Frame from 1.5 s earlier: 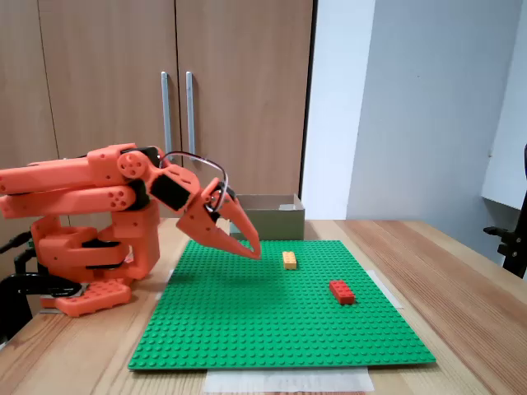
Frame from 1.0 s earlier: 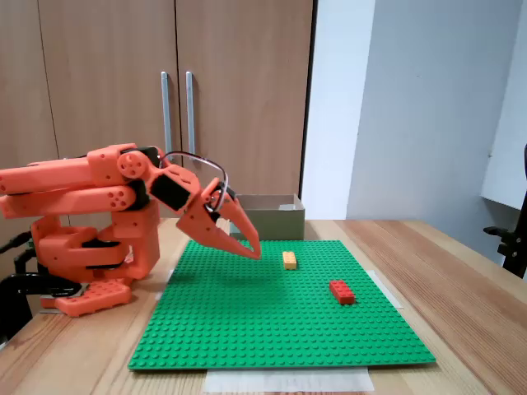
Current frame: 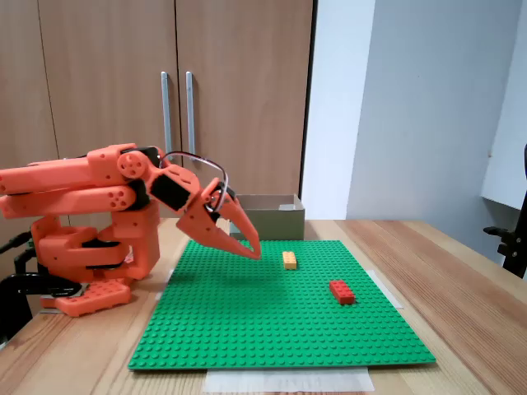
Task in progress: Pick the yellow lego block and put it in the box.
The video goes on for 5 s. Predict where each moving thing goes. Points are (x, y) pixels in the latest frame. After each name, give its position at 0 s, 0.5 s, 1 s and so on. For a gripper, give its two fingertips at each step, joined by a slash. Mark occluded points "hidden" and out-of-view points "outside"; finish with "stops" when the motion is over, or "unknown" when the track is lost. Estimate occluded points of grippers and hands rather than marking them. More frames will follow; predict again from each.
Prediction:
gripper: (253, 271)/(253, 271) (253, 271)/(253, 271) (253, 271)/(253, 271) (253, 271)/(253, 271) (253, 271)/(253, 271) (252, 272)/(253, 272) (240, 261)/(240, 261) (241, 225)/(243, 225) (271, 207)/(289, 203) (268, 217)/(310, 217) (275, 240)/(316, 241)

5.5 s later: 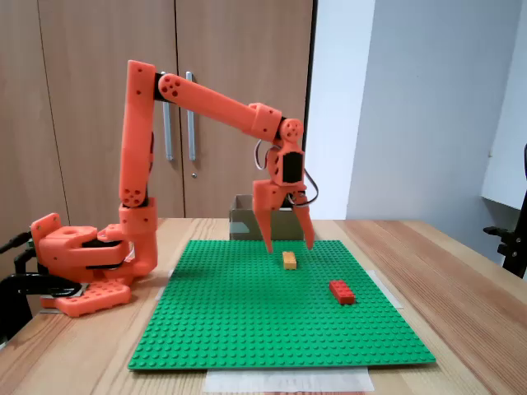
yellow lego block: (289, 260) (289, 260) (289, 260) (289, 255) (292, 230) (294, 206) (282, 163) (268, 168) hidden hidden hidden
gripper: (273, 254)/(310, 255) (279, 260)/(315, 258) (278, 263)/(306, 261) (280, 267)/(298, 266) (282, 265)/(292, 264) (289, 222)/(298, 219) (286, 151)/(292, 146) (263, 171)/(267, 167) (259, 200)/(263, 197) (266, 213)/(271, 210) (271, 222)/(276, 219)

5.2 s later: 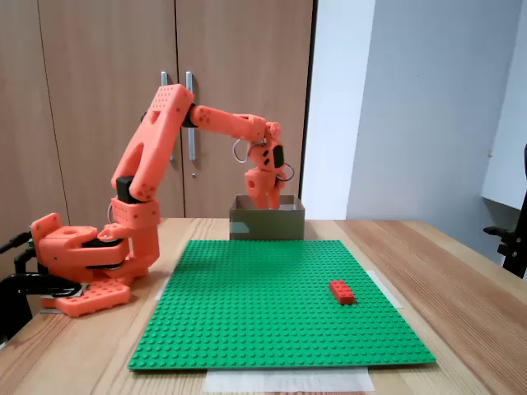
gripper: (266, 222)/(271, 219) (259, 222)/(270, 217) (263, 200)/(271, 193) (286, 157)/(286, 157) (318, 127)/(318, 127) (299, 188)/(299, 188) (268, 242)/(269, 242) (253, 267)/(253, 267) stops

